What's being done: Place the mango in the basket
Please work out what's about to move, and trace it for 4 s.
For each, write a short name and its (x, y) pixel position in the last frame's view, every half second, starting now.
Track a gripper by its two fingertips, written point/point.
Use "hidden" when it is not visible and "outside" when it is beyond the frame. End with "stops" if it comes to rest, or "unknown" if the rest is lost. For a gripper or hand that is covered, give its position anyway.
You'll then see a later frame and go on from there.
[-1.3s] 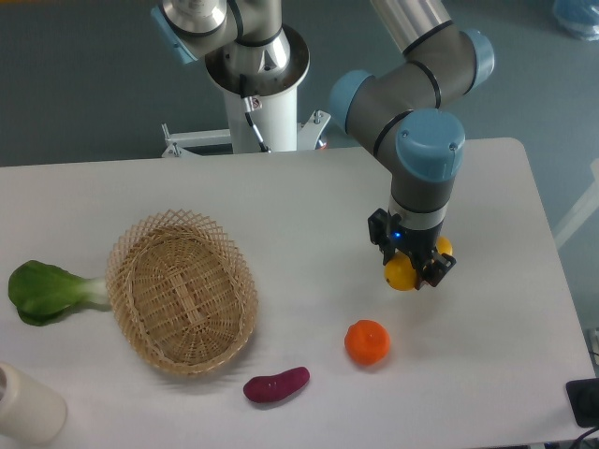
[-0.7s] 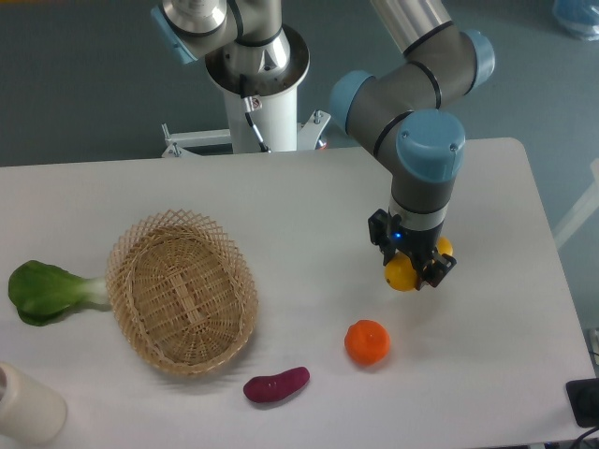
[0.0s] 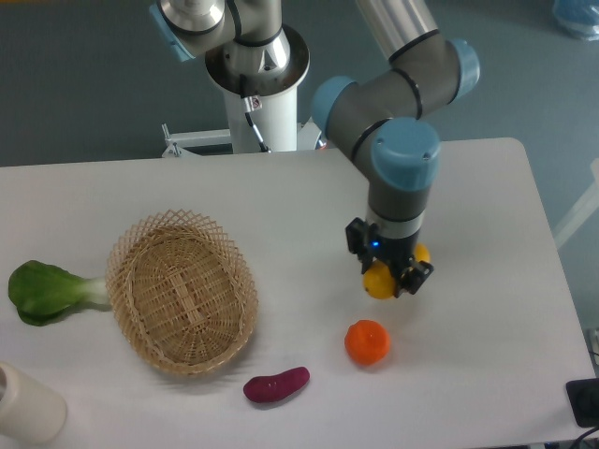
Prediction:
yellow mango: (396, 271) (343, 292) (277, 303) (225, 306) (198, 307) (177, 309) stops
gripper: (400, 290)/(373, 272) (348, 317)/(318, 299) (277, 325)/(248, 305) (213, 324)/(187, 303) (174, 303)/(150, 279) (167, 290)/(136, 257) (178, 294)/(145, 262) (262, 302)/(218, 277) (347, 302)/(299, 278)

